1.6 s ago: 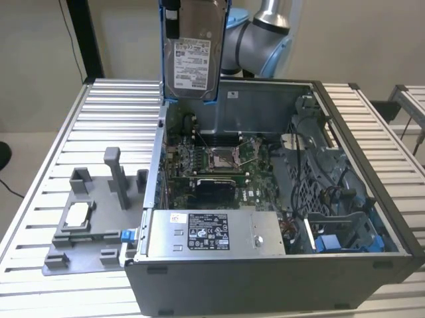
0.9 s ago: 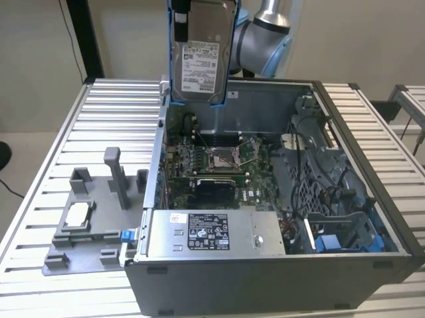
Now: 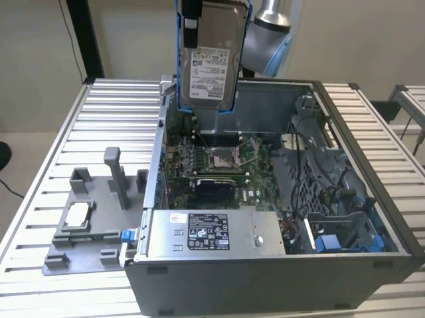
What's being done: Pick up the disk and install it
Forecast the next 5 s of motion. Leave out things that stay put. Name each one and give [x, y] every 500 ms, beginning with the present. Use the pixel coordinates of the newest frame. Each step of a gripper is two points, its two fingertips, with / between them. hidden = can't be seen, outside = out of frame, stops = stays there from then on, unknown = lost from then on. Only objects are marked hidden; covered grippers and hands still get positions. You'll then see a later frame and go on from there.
hard disk in blue caddy: [211, 58] [215, 61] [219, 64] [224, 67] [228, 70] [233, 74] [237, 77] [242, 81] [247, 85] [252, 88] [256, 91]
robot gripper: [191, 48]/[191, 42] [194, 50]/[195, 44] [198, 53]/[199, 47] [203, 57]/[203, 51] [208, 61]/[207, 54] [212, 65]/[212, 58] [217, 69]/[216, 62] [221, 73]/[220, 66] [226, 77]/[225, 69] [230, 81]/[229, 73] [234, 85]/[233, 77]

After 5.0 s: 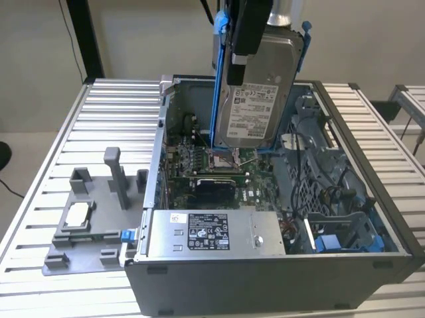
hard disk in blue caddy: [256, 91] [263, 96] [270, 100] [277, 104] [284, 109] [292, 112] [300, 117] [307, 121] [314, 125] [319, 129] [324, 133]
robot gripper: [234, 85]/[233, 77] [242, 90]/[240, 81] [249, 94]/[246, 86] [256, 99]/[253, 90] [263, 104]/[260, 95] [271, 107]/[267, 98] [279, 111]/[275, 102] [287, 116]/[282, 106] [292, 121]/[287, 111] [296, 126]/[291, 115] [300, 130]/[294, 120]

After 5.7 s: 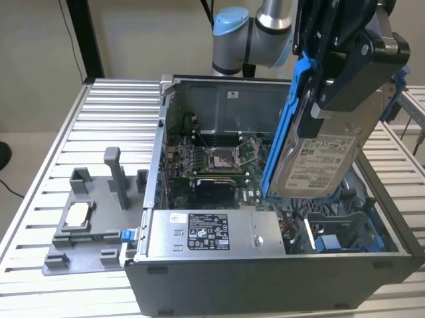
hard disk in blue caddy: [332, 140] [341, 143] [349, 147] [358, 150] [363, 152] [366, 152] [366, 151] [368, 151] [369, 154] [372, 156] [376, 158]
robot gripper: [306, 138]/[300, 127] [316, 142]/[309, 130] [326, 146]/[319, 134] [336, 149]/[328, 138] [342, 151]/[333, 139] [345, 151]/[336, 139] [345, 151]/[337, 139] [346, 151]/[338, 139] [348, 154]/[339, 142] [351, 157]/[343, 145] [355, 159]/[346, 147]

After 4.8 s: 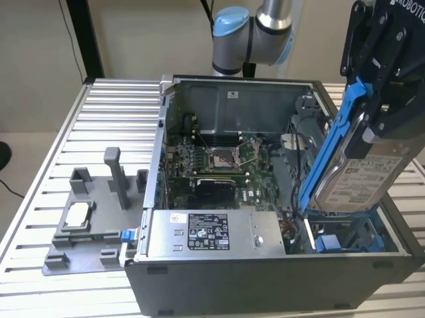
hard disk in blue caddy: [375, 158] [377, 159] [380, 162] [381, 164] [382, 166] [383, 169] [384, 172] [383, 174] [382, 175] [380, 178] [379, 180]
robot gripper: [354, 158]/[345, 146] [357, 160]/[348, 148] [360, 163]/[351, 151] [362, 165]/[353, 153] [363, 167]/[355, 155] [364, 170]/[356, 158] [366, 174]/[357, 162] [365, 176]/[357, 164] [364, 178]/[356, 166] [362, 181]/[354, 169] [361, 182]/[352, 171]

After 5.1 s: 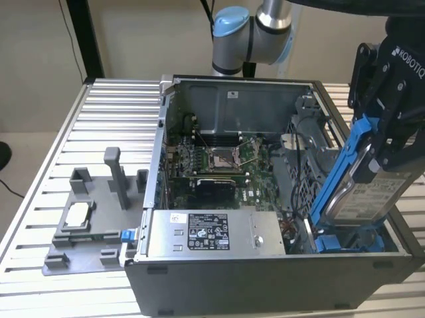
hard disk in blue caddy: [379, 180] [378, 181] [378, 183] [377, 184] [377, 185] [375, 187] [374, 189] [373, 191] [372, 194] [370, 197] [369, 200]
robot gripper: [361, 183]/[352, 171] [361, 184]/[352, 172] [361, 185]/[353, 173] [361, 187]/[353, 175] [361, 189]/[352, 177] [359, 191]/[351, 179] [358, 193]/[350, 181] [357, 195]/[349, 184] [356, 198]/[348, 186] [355, 201]/[347, 189] [353, 204]/[345, 192]

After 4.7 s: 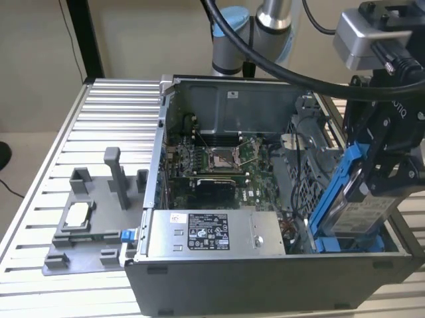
hard disk in blue caddy: [370, 198] [368, 201] [367, 203] [366, 205] [366, 205] [354, 219] [336, 239] [331, 248] [329, 251] stops
robot gripper: [354, 202]/[346, 190] [352, 205]/[344, 193] [351, 208]/[343, 196] [350, 209]/[342, 197] [350, 209]/[342, 197] [351, 211]/[341, 189] [353, 213]/[339, 179] [353, 213]/[339, 179] [353, 213]/[340, 179] stops

